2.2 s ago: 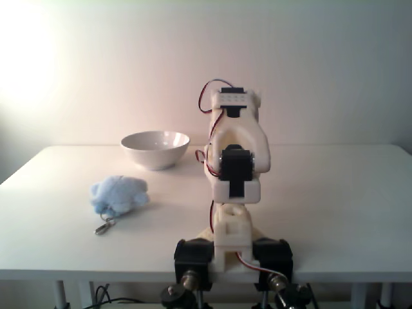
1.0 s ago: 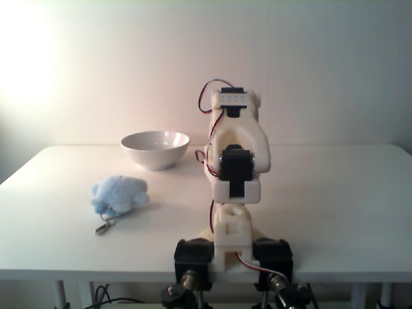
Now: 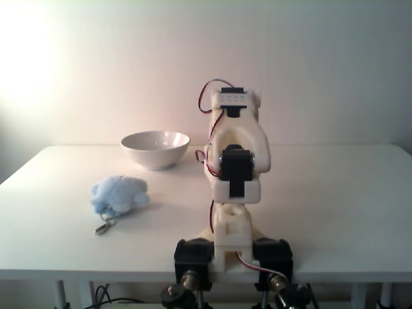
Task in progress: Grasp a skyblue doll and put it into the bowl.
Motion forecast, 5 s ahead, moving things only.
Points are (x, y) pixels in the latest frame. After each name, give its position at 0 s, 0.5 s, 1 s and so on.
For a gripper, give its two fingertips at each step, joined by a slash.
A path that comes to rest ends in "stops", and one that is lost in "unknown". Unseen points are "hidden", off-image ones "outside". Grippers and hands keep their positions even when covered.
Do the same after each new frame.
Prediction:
white robot gripper: (228, 179)/(232, 180) (228, 146)/(232, 147) (227, 112)/(232, 113) (220, 86)/(226, 87) (188, 81)/(223, 85) (158, 87)/(219, 93) (138, 105)/(205, 112) (126, 117)/(187, 126) (121, 111)/(178, 124) (98, 122)/(156, 137) (95, 146)/(156, 164)

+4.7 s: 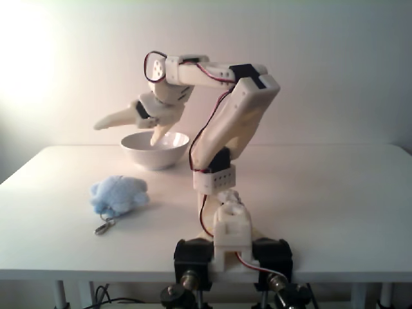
sky-blue plush doll keychain: (120, 196) (120, 196) (120, 196) (120, 196) (119, 196) (119, 195) (121, 193) (123, 191) (134, 168) (148, 141) (159, 120)
white robot gripper: (94, 128)/(152, 145) (96, 158)/(159, 177) (89, 172)/(154, 191) (85, 182)/(151, 198) (83, 186)/(148, 200) (86, 189)/(144, 201) (99, 192)/(137, 199) (111, 194)/(131, 197) (126, 173)/(140, 174) (140, 146)/(153, 146) (153, 125)/(165, 124)

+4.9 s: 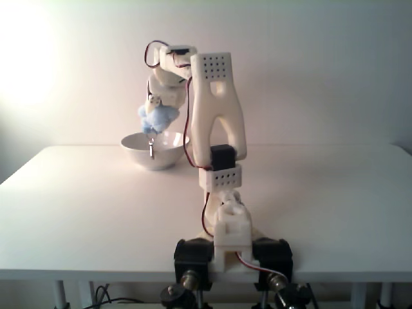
sky-blue plush doll keychain: (158, 118) (162, 126) (165, 132) (166, 132) (166, 133) (161, 144) stops
white robot gripper: (152, 124)/(164, 123) (157, 130)/(169, 130) (162, 135)/(173, 135) (162, 135)/(174, 135) (158, 133)/(177, 136) (132, 118)/(182, 136) (146, 133)/(184, 141) (176, 127)/(182, 130) (192, 107)/(198, 109) (208, 87)/(213, 89) (218, 109)/(223, 111)

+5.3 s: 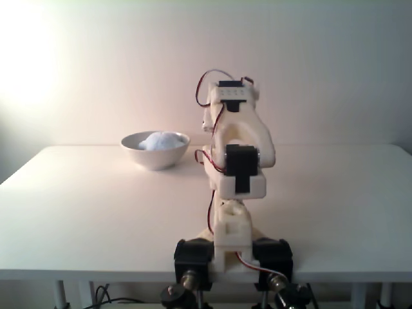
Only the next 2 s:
white robot gripper: (219, 160)/(224, 162) (224, 192)/(229, 193) (224, 196)/(229, 198) stops

